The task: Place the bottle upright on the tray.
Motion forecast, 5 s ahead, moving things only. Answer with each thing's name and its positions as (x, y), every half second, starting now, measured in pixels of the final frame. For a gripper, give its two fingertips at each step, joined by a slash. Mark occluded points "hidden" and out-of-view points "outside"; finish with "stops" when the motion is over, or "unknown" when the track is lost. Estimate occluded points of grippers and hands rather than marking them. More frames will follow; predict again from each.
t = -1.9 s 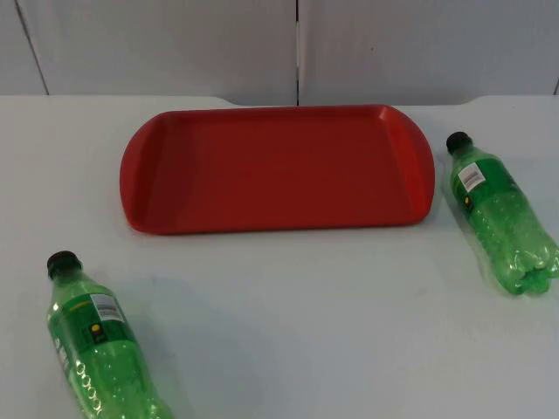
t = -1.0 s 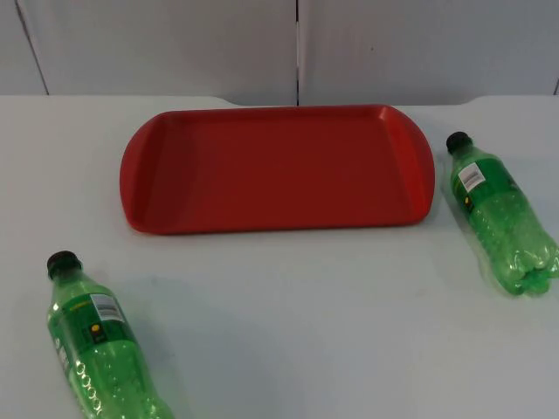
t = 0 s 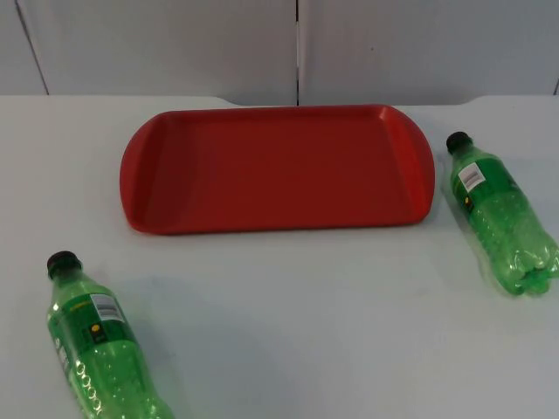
robot's left gripper: outside outside outside outside outside outside/(61, 161) outside/(108, 237) (33, 309)/(134, 280) (35, 314)/(131, 278) (48, 356)/(138, 321) (52, 364)/(124, 339)

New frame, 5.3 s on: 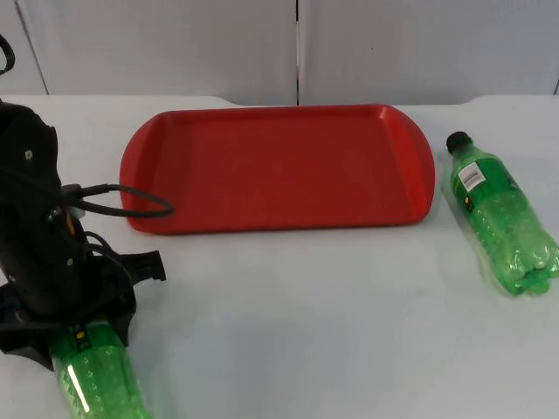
green plastic bottle: (93, 356) (94, 336) (110, 201) (134, 42) (160, 29) (186, 23) (207, 49) (229, 76) (241, 90) stops
robot's left gripper: (59, 361)/(115, 342) (61, 347)/(117, 330) (83, 174)/(136, 156) outside outside outside outside (230, 13)/(268, 25) (231, 42)/(267, 54) (233, 42)/(274, 56) (234, 40)/(279, 56)

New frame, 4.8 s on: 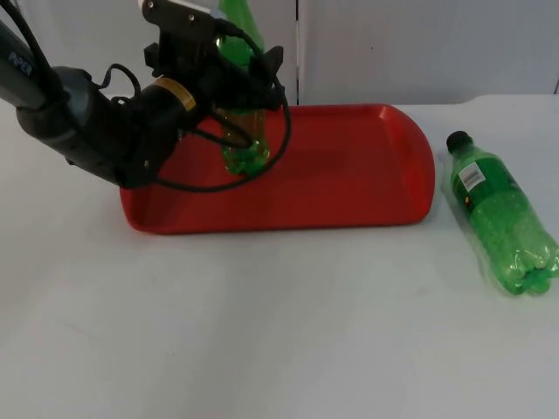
robot's left gripper: (232, 40)/(276, 55) (230, 38)/(289, 60) (225, 55)/(285, 75) (214, 76)/(275, 98) (192, 101)/(256, 126) (156, 89)/(229, 117) (79, 44)/(168, 67) outside outside outside outside

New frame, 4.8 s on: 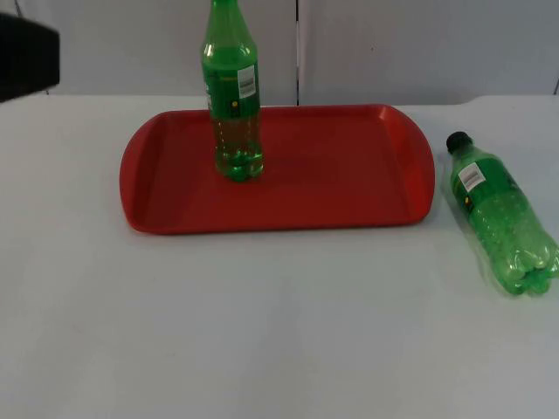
robot's left gripper: outside/(18, 65) outside outside stops

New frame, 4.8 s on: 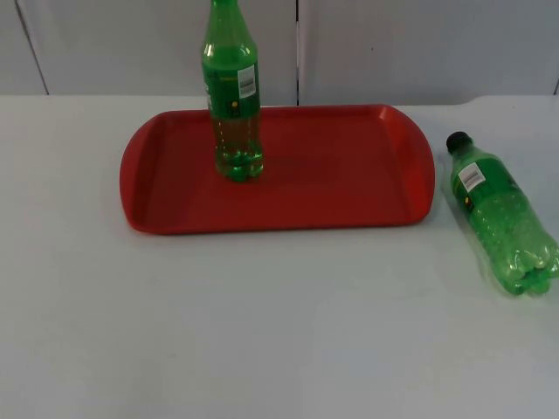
green plastic bottle: (501, 216) (501, 216) (501, 216) (501, 216) (501, 216) (501, 216) (502, 215) (501, 182) (497, 103) (434, 13) (369, 3)
robot's right gripper: outside outside (532, 81)/outside (477, 128)/(551, 130) (456, 170)/(524, 171) (448, 195)/(512, 196) (453, 196)/(493, 197) (452, 187)/(493, 189) (468, 68)/(511, 72) outside outside

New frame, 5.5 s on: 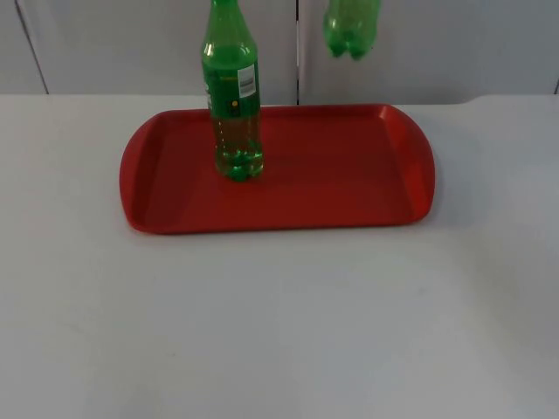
green plastic bottle: (353, 9) (346, 45) (343, 69) (339, 79) (335, 76) stops
robot's right gripper: outside (321, 17)/(358, 12) (317, 54)/(353, 49) (313, 58)/(357, 52) (309, 74)/(363, 66) (310, 92)/(369, 83) (325, 99)/(386, 88) (353, 92)/(419, 80) (366, 99)/(437, 82) (446, 155)/(522, 131) outside

